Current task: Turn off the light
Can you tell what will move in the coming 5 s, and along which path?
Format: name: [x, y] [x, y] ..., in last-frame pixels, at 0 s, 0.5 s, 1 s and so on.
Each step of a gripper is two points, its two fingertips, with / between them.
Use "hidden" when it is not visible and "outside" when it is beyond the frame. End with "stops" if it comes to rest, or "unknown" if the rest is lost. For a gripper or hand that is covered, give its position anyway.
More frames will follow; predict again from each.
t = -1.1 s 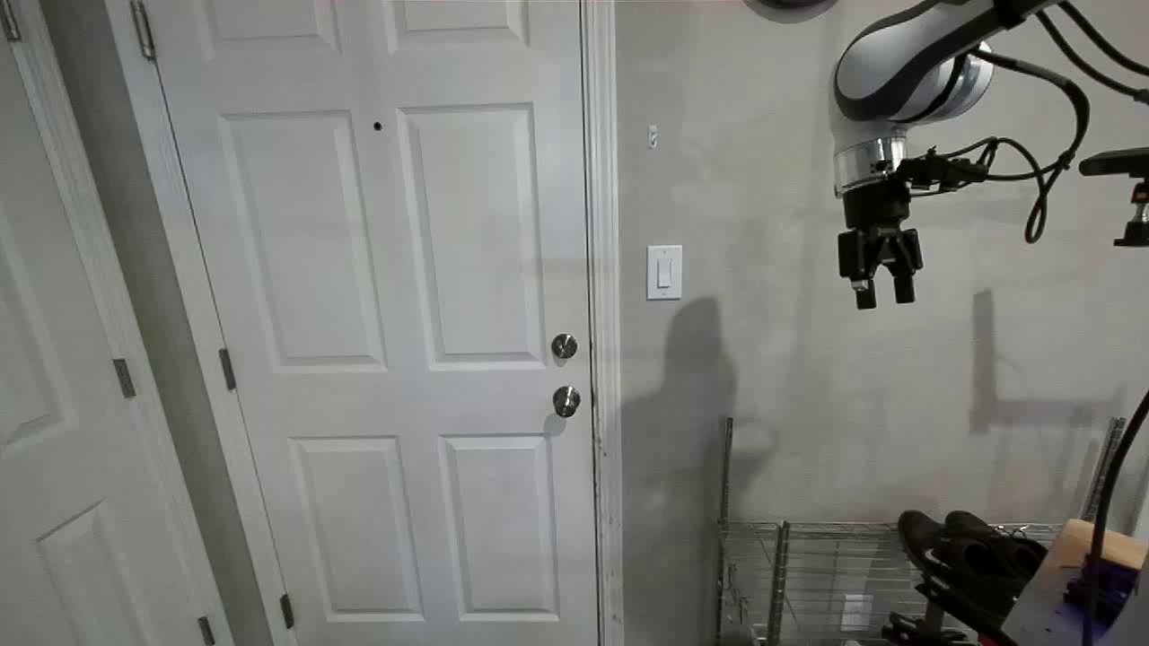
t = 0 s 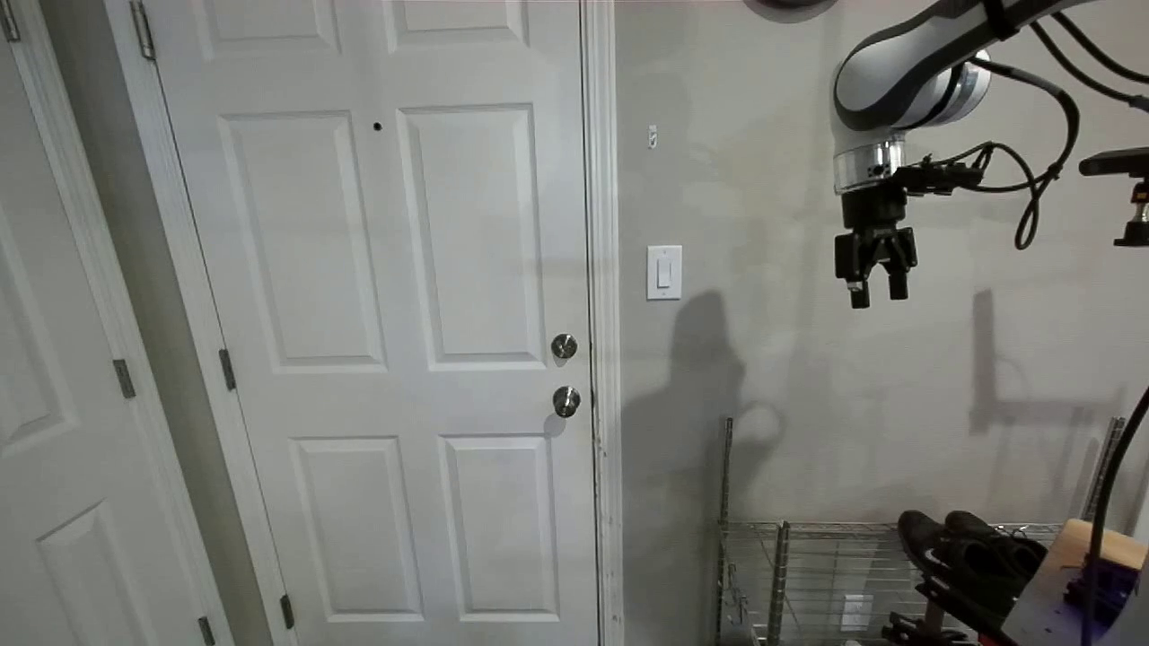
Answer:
gripper: [899, 300]/[863, 308] [816, 301]/[788, 312] [765, 311]/[753, 317] [738, 311]/[737, 312] [725, 306]/[724, 307] [724, 304]/[723, 305] [724, 304]/[723, 305] [714, 309]/[714, 309] [683, 301]/[683, 301] [678, 294]/[678, 295] [675, 287]/[675, 287]

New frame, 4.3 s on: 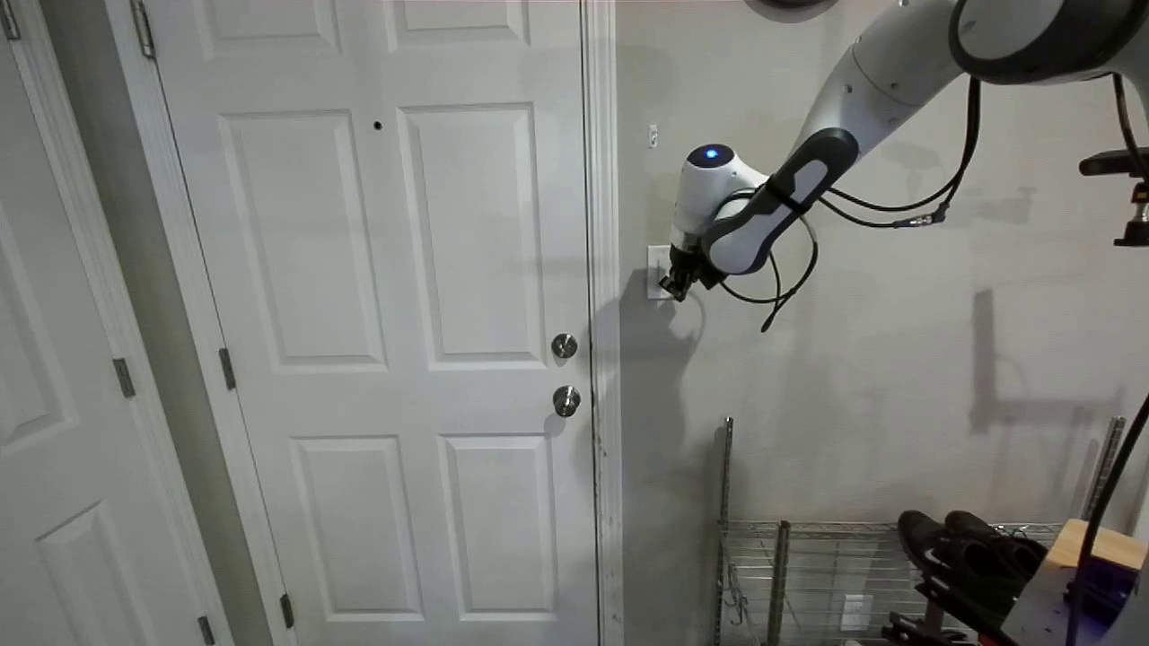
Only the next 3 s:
gripper: [680, 298]/[680, 298] [678, 291]/[677, 292] [673, 283]/[673, 283] [673, 283]/[673, 283] [660, 288]/[660, 288] [633, 294]/[633, 294] [633, 294]/[632, 294]

